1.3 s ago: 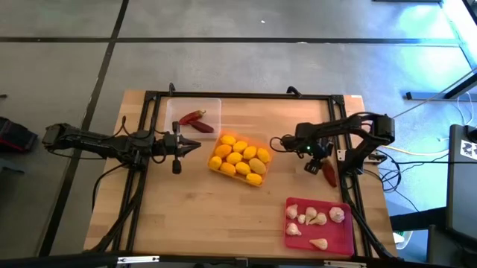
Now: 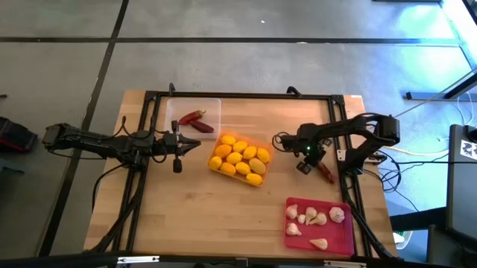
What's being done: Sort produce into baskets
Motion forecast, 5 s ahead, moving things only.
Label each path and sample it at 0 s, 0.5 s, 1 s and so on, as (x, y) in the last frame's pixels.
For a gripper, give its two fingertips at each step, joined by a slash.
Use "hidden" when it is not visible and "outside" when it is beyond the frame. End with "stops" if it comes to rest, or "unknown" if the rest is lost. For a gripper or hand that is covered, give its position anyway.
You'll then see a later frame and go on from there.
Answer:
red chili pepper: (324, 171) (297, 138) (245, 116) (223, 112) (215, 112) (215, 115) (215, 117) stops
robot's left gripper: (201, 143)/(201, 144) (200, 142)/(201, 143) (200, 141)/(200, 142) (199, 140)/(200, 141) (199, 138)/(200, 139) (199, 138)/(200, 139) (199, 138)/(200, 139) (199, 136)/(199, 137) (198, 143)/(198, 143) (192, 146)/(192, 146) (191, 146)/(191, 146)
robot's right gripper: (316, 165)/(319, 163) (291, 135)/(294, 131) (244, 112)/(246, 108) (221, 105)/(223, 101) (212, 113)/(214, 109) (213, 115)/(217, 107) (214, 103)/(220, 93) (229, 128)/(230, 123) (247, 139)/(248, 138) (266, 144)/(266, 143) (282, 145)/(282, 144)

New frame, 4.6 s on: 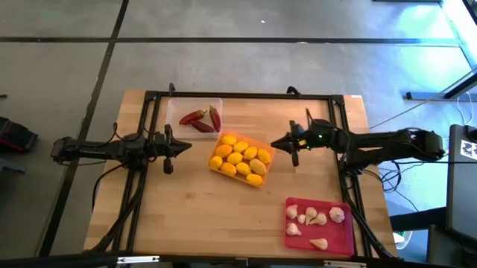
robot's right gripper: (270, 144)/(270, 144) (284, 145)/(285, 144) (292, 145)/(292, 144) (296, 146)/(296, 145) (300, 144)/(300, 143) stops

